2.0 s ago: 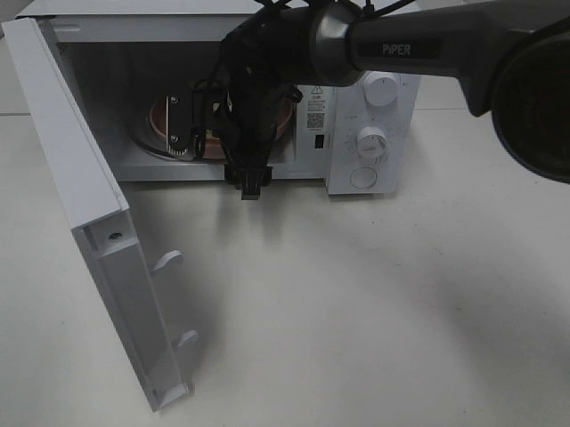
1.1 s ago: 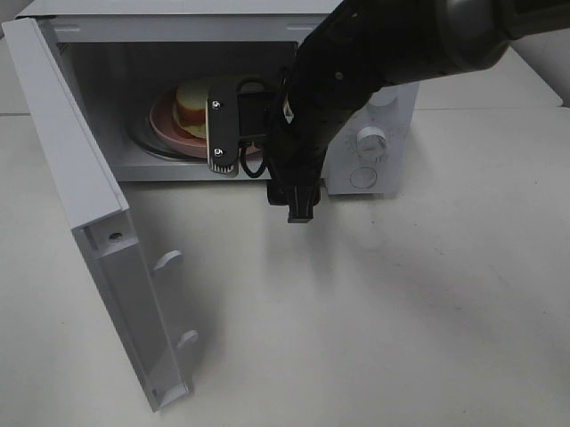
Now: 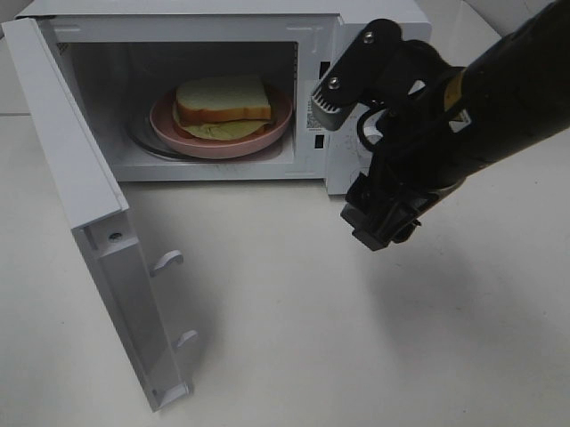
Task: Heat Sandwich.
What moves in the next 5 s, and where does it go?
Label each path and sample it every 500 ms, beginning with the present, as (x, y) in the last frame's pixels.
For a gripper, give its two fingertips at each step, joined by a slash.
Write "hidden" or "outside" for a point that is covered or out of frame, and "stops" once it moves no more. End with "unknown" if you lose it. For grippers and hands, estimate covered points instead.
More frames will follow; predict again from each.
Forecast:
right gripper: (356, 194)/(365, 231) (453, 226)/(454, 263) outside outside outside outside outside outside outside outside outside

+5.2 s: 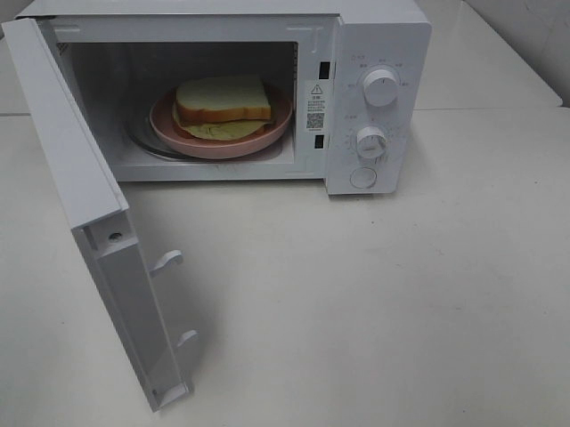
microwave door: (96, 208) (96, 208) (96, 208) (96, 208) (96, 208) (106, 203) (130, 180) (161, 147) (186, 119) (187, 113) (187, 110)
left gripper: outside outside outside outside outside (53, 147)/(59, 153) (88, 133)/(94, 138) (146, 110)/(153, 114) (203, 88)/(210, 91) (243, 84)/(250, 87) (261, 86)/(268, 89)

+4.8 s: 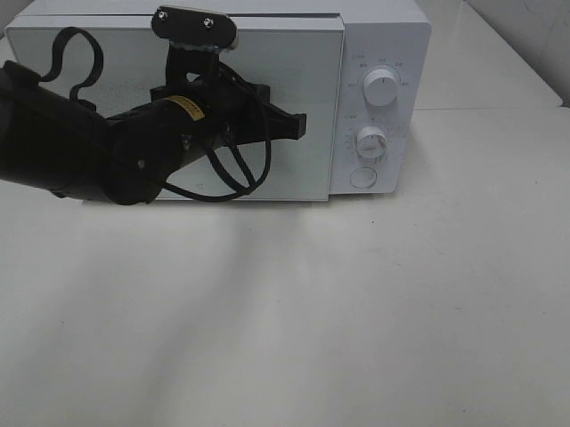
left gripper: (259, 89)/(266, 92) (264, 83)/(271, 85) (264, 85)/(271, 88) (270, 96)/(277, 98) (287, 137)/(295, 140) (265, 185)/(274, 188) (175, 219)/(183, 219) outside outside outside outside

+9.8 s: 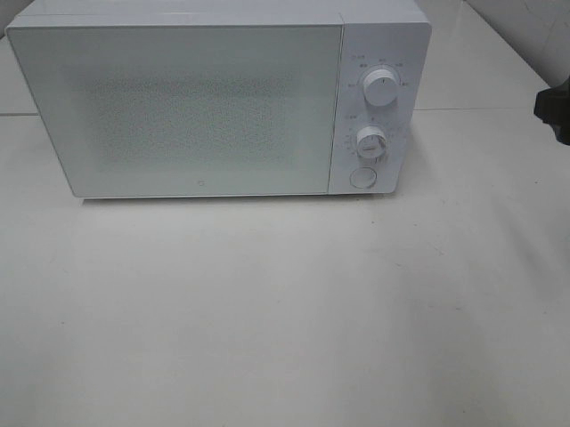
right gripper: (536, 109)/(541, 94) (483, 129)/(503, 125) (431, 152)/(468, 156) (396, 176)/(450, 180) (399, 159)/(453, 165) (402, 142)/(456, 149) (358, 149)/(410, 152) (342, 144)/(392, 146) (345, 136)/(394, 137) (346, 144)/(393, 144) (356, 143)/(386, 143)

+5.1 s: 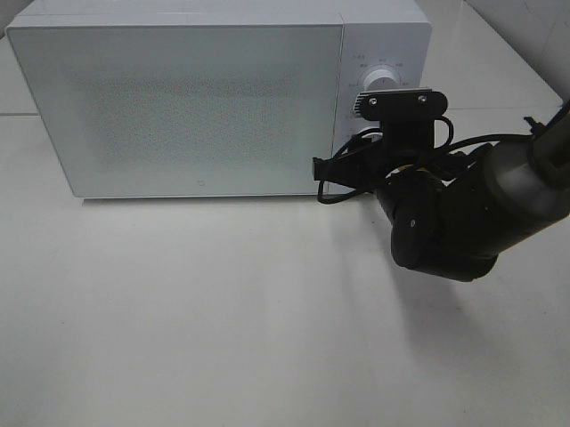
right gripper: (358, 143)/(385, 143) (358, 142)/(385, 144) (359, 139)/(384, 148) (363, 133)/(380, 154) (372, 129)/(371, 156) (377, 130)/(366, 156) (377, 130)/(366, 156) (376, 118)/(362, 173) (365, 111)/(359, 190) (338, 131)/(352, 203) (311, 166)/(312, 197)

